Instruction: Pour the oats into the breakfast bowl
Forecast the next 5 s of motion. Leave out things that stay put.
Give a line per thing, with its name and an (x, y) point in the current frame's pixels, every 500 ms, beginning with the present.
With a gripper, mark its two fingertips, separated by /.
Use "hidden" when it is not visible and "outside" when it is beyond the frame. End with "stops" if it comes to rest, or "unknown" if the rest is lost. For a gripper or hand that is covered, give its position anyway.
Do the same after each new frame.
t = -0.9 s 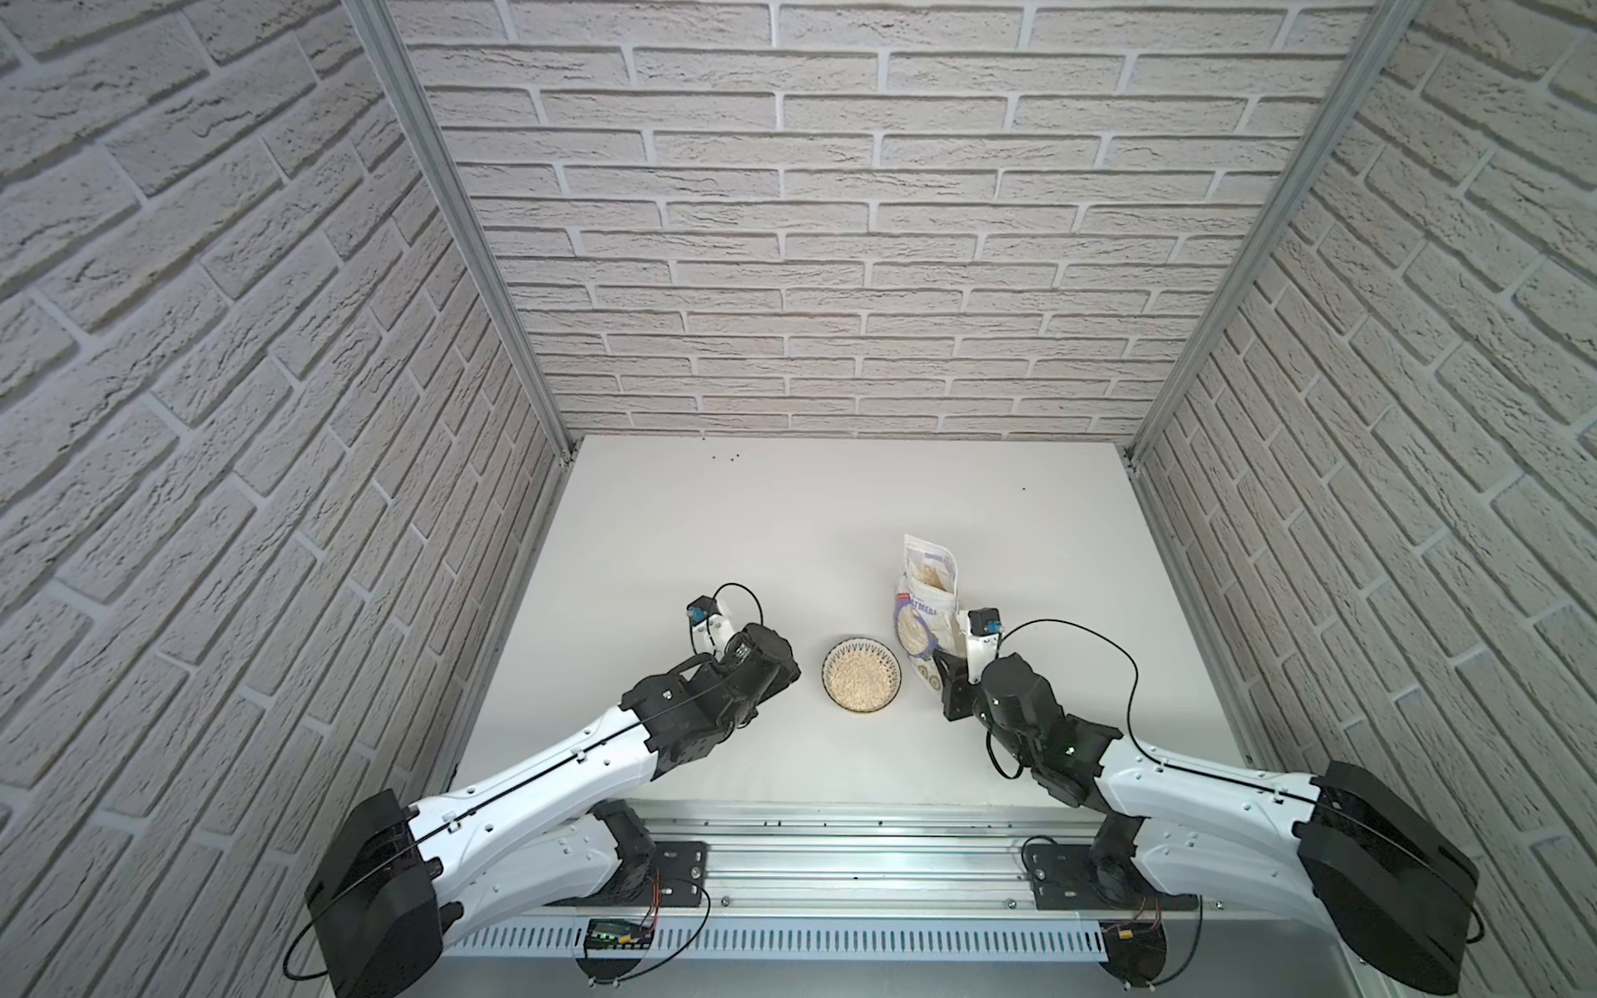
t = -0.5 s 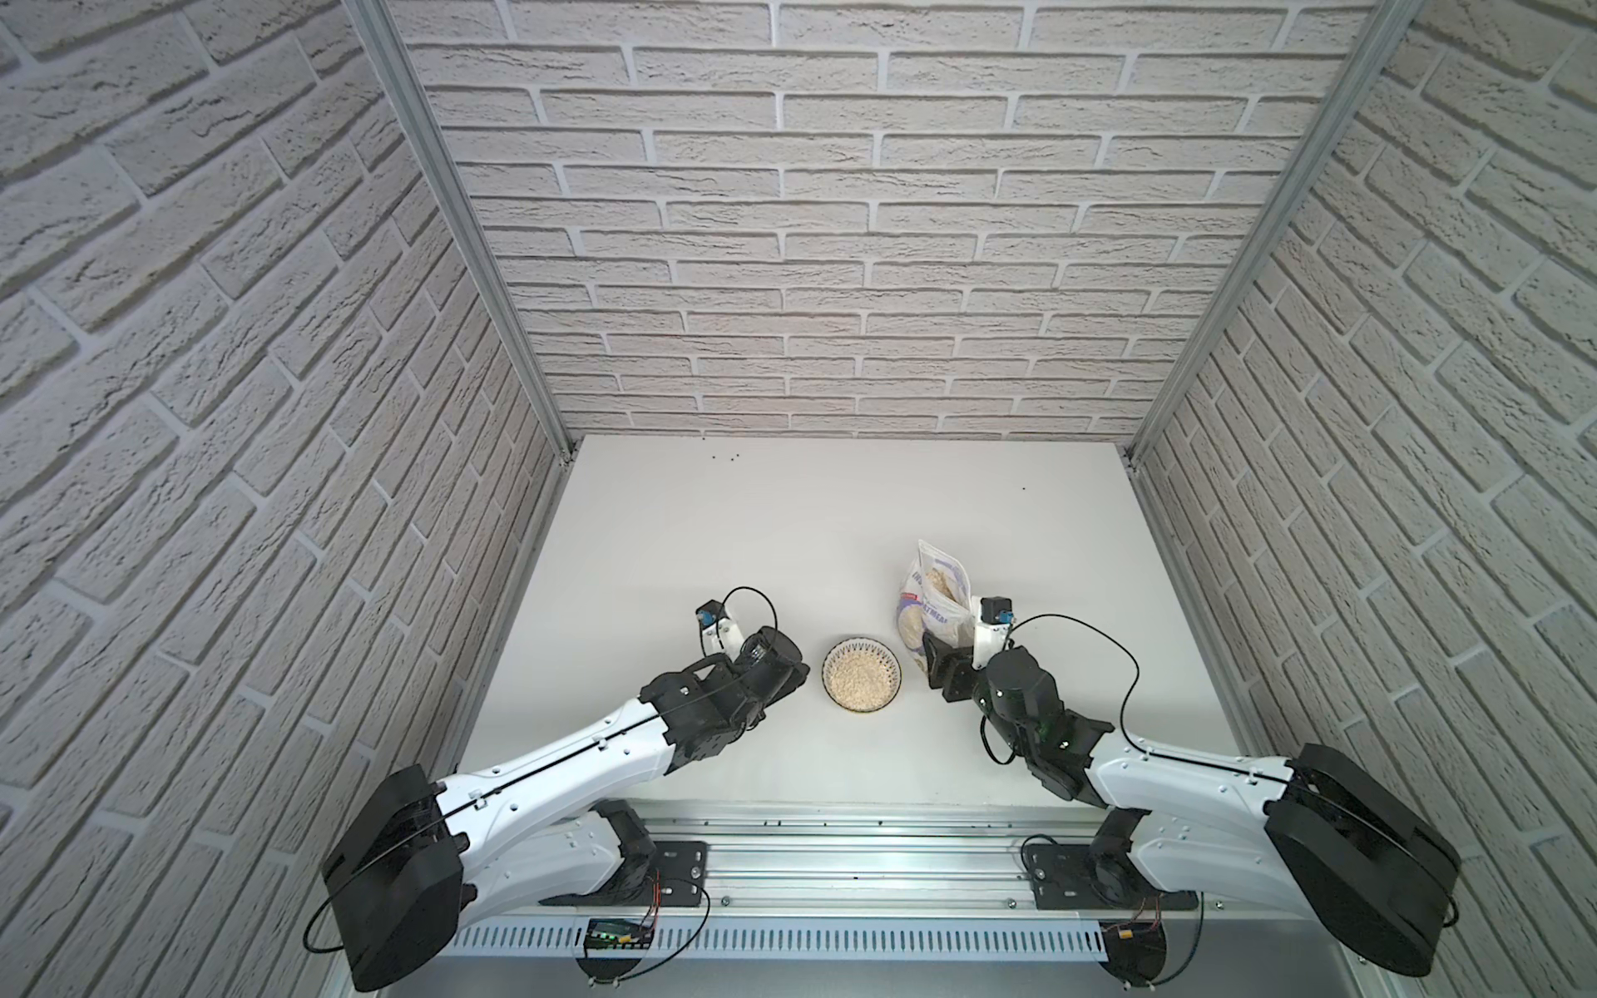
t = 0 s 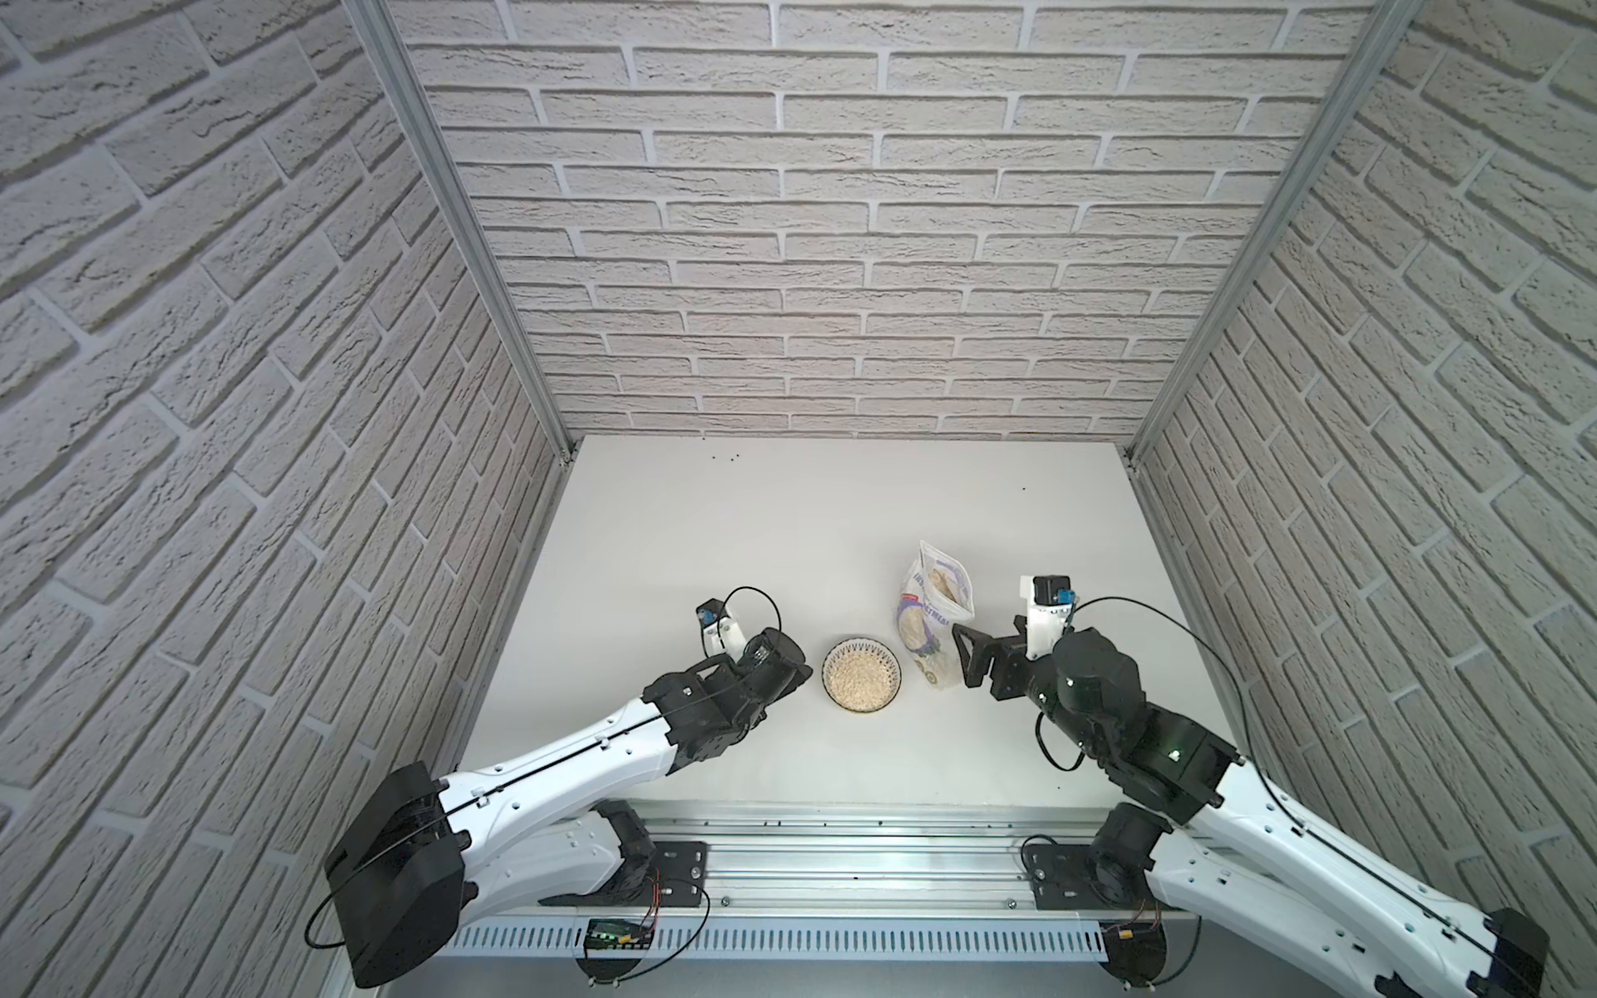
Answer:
robot's left gripper: (755, 671)/(793, 647) (754, 666)/(794, 644) (755, 664)/(796, 642) (760, 663)/(800, 640) (761, 662)/(801, 640) (761, 662)/(801, 640) (762, 661)/(802, 640) (762, 658)/(816, 636) (754, 629)/(813, 615) (666, 552)/(734, 544) (604, 574)/(666, 561)
robot's right gripper: (954, 629)/(1013, 621) (934, 625)/(988, 603) (954, 604)/(955, 603) (961, 615)/(980, 609) (965, 602)/(967, 601) (952, 586)/(954, 585) (944, 571)/(945, 571) (929, 554)/(930, 554) (914, 557)/(971, 547) (989, 566)/(1055, 565) (1033, 581)/(1098, 587)

